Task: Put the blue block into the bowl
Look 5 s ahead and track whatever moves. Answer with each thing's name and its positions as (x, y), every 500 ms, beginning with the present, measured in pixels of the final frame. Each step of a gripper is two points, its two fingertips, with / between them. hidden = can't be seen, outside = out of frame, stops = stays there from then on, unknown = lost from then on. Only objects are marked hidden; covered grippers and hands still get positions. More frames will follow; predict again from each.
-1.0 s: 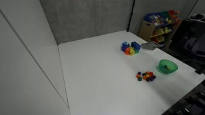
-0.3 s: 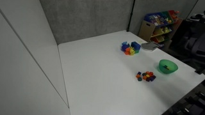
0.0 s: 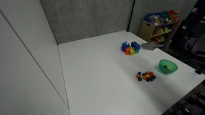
gripper: (188, 31)/(181, 34) (168, 43)/(161, 47) (165, 46)/(159, 50) (156, 51)/(150, 55) (147, 60)/(142, 64) (143, 65)/(139, 69) (142, 67)/(138, 72) (141, 68)/(137, 73) (141, 69)/(137, 74) (142, 69)/(137, 74) (141, 67)/(136, 71)

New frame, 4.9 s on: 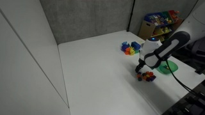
small blue block: (139, 73) (139, 73) (139, 73) (139, 73) (145, 68) (153, 61) (166, 66) stops
gripper: (142, 67)/(137, 72) (141, 67)/(136, 72) (142, 69)/(137, 74) (140, 73)/(138, 75) (142, 68)/(141, 69) (154, 61)/(152, 62) (172, 60)/(167, 61) (174, 58)/(166, 59) (174, 53)/(167, 55) (188, 40)/(180, 43) outside/(196, 31)

